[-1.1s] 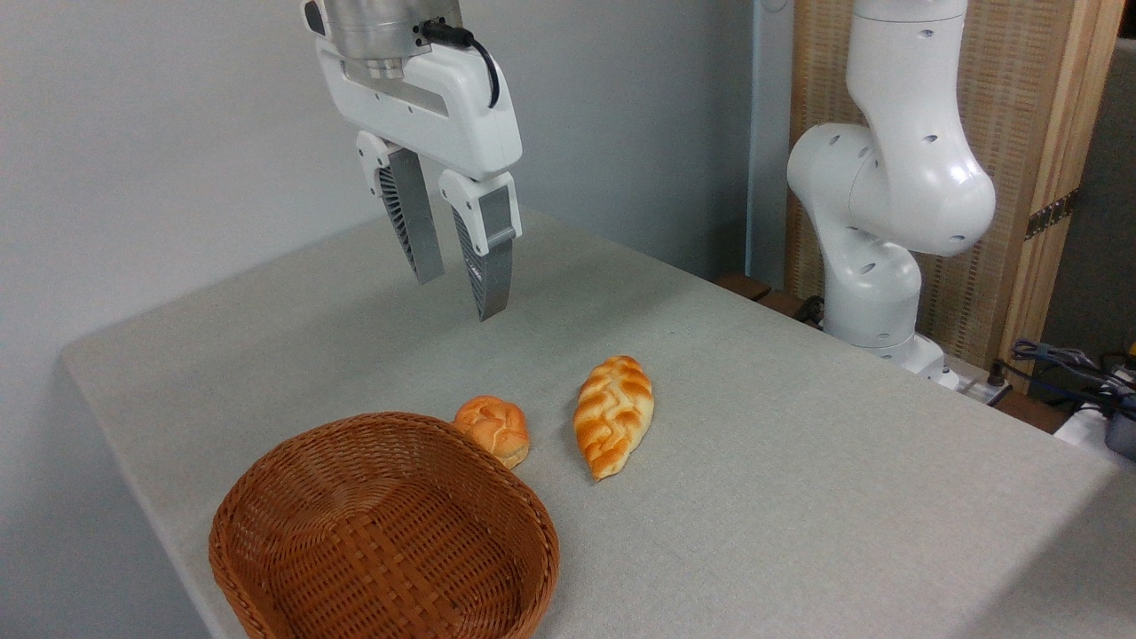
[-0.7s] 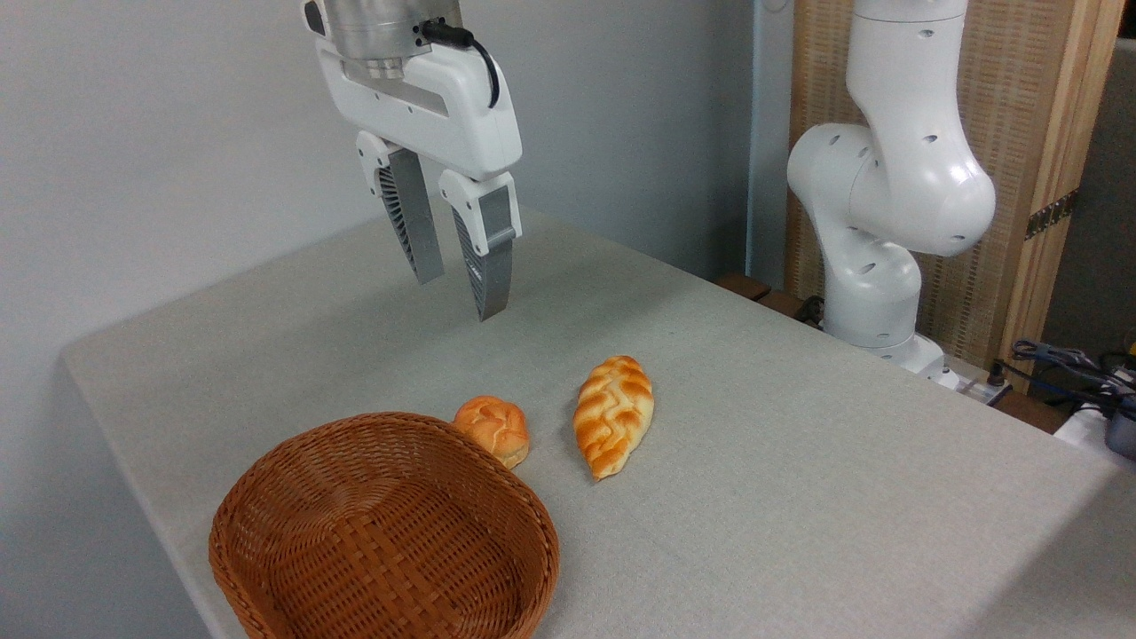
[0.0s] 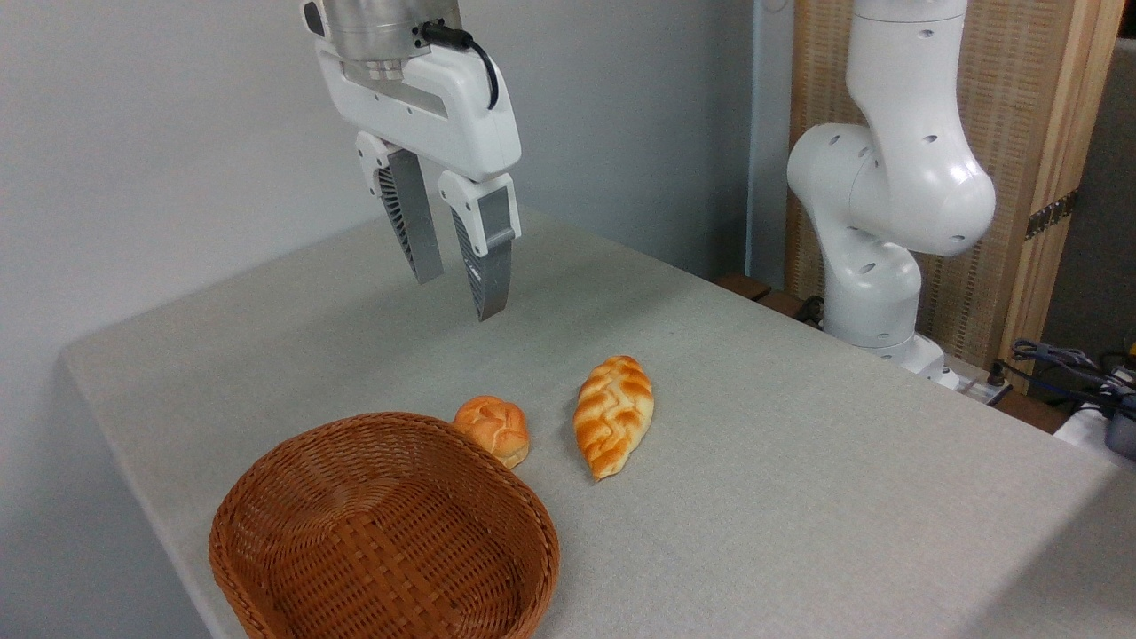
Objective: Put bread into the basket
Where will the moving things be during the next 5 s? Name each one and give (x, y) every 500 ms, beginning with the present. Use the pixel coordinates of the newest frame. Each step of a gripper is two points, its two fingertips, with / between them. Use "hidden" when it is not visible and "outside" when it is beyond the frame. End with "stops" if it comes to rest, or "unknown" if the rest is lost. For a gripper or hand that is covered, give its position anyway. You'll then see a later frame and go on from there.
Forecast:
round bread roll: (490, 433) (490, 433) (490, 433) (490, 433) (490, 433) (489, 427) (452, 375) (379, 398) (343, 479) (351, 501) (351, 501)
white gripper with gray fingers: (428, 279)/(490, 316) (446, 315)/(503, 354) (465, 351)/(515, 392) (460, 390)/(503, 432) (462, 412)/(500, 452) (471, 417)/(490, 434) (438, 362)/(454, 376) (365, 385)/(384, 401) (316, 447)/(340, 474) (328, 380)/(369, 421) (404, 275)/(467, 313)

